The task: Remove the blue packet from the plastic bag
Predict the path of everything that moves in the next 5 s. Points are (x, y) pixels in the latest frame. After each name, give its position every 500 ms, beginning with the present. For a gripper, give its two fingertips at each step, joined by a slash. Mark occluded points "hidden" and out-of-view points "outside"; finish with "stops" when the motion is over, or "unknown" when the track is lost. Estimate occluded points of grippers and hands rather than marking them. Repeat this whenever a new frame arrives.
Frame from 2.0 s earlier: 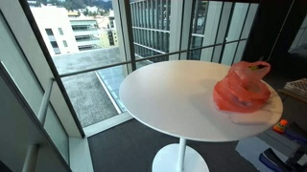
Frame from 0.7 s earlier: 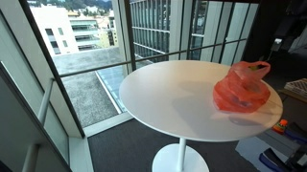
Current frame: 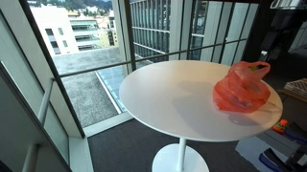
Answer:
gripper: (274, 59)/(263, 62) (269, 64)/(258, 67) (263, 73)/(252, 77) (260, 80)/(250, 85) (259, 84)/(250, 89) (259, 85)/(251, 91) (258, 86)/(251, 92) (258, 86)/(252, 93) (260, 87)/(255, 94) (259, 86)/(253, 92) (253, 83)/(247, 89)

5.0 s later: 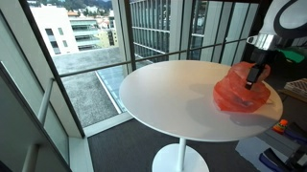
gripper: (253, 83)/(247, 89) (251, 80)/(243, 86) (251, 80)/(244, 85) (249, 81)/(241, 86) (247, 87)/(240, 93) (246, 88)/(239, 94) (245, 89)/(237, 95) (242, 89)/(235, 95) (240, 89)/(233, 95) (239, 88)/(231, 93) (238, 87)/(231, 92)

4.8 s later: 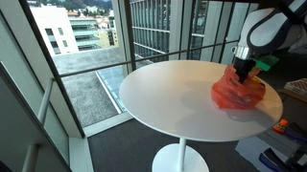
blue and white packet: hidden hidden hidden hidden hidden hidden hidden hidden (248, 85) (248, 79) (249, 70)
gripper: (239, 87)/(231, 92) (238, 87)/(230, 92) (238, 87)/(230, 92) (237, 87)/(229, 93) (237, 89)/(229, 95) (236, 91)/(230, 96) (235, 92)/(230, 96) (236, 87)/(231, 91) (242, 83)/(236, 86) (247, 77)/(241, 80) (249, 67)/(243, 70)

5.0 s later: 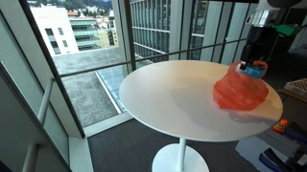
blue and white packet: (249, 70) (253, 67) (255, 69) (255, 71) (251, 72) (245, 81) (238, 89) (236, 101) (234, 109) (234, 112) (232, 116)
gripper: (249, 67)/(243, 70) (252, 63)/(247, 65) (251, 66)/(248, 69) (251, 67)/(248, 70) (247, 67)/(244, 70) (237, 69)/(235, 74) (229, 80)/(229, 86) (229, 95)/(229, 102) (228, 103)/(227, 110) (228, 105)/(227, 113) (228, 104)/(228, 114)

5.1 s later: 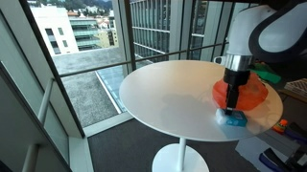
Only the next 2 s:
gripper: (228, 103)/(228, 114) (228, 95)/(227, 104) (228, 79)/(226, 86) (237, 67)/(234, 72) (254, 61)/(249, 66)

